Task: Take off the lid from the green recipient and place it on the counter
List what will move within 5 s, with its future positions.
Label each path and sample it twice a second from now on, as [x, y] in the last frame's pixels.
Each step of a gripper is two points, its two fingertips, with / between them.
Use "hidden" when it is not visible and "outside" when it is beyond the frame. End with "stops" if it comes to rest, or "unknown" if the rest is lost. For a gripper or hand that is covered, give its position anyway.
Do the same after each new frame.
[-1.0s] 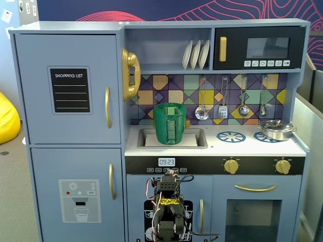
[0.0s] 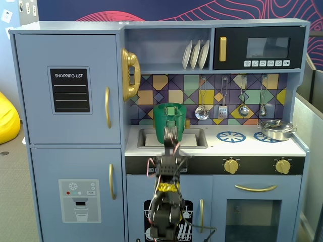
green lid: [170, 109] [170, 109] [170, 109] [170, 109] [178, 111] [199, 116] [219, 121] [232, 126] [232, 131] [233, 137] [232, 139]
robot gripper: [167, 128]/[175, 127] [166, 118]/[179, 118] [166, 111]/[179, 111] [166, 110]/[177, 110] [174, 111]/[182, 111] [192, 116]/[200, 116] [210, 120]/[218, 122] [221, 125]/[228, 127] [222, 131]/[229, 133] [222, 136]/[230, 138] [213, 139]/[221, 141]

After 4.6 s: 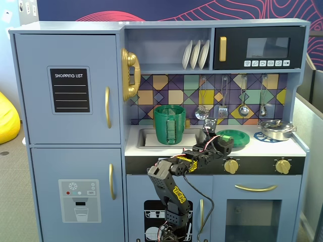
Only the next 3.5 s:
robot gripper: [223, 138]/[230, 140] [210, 139]/[219, 141] [198, 140]/[207, 142] [186, 144]/[197, 145] [180, 155]/[187, 157] [173, 167]/[178, 168] [169, 173]/[172, 173] [169, 171]/[172, 171]

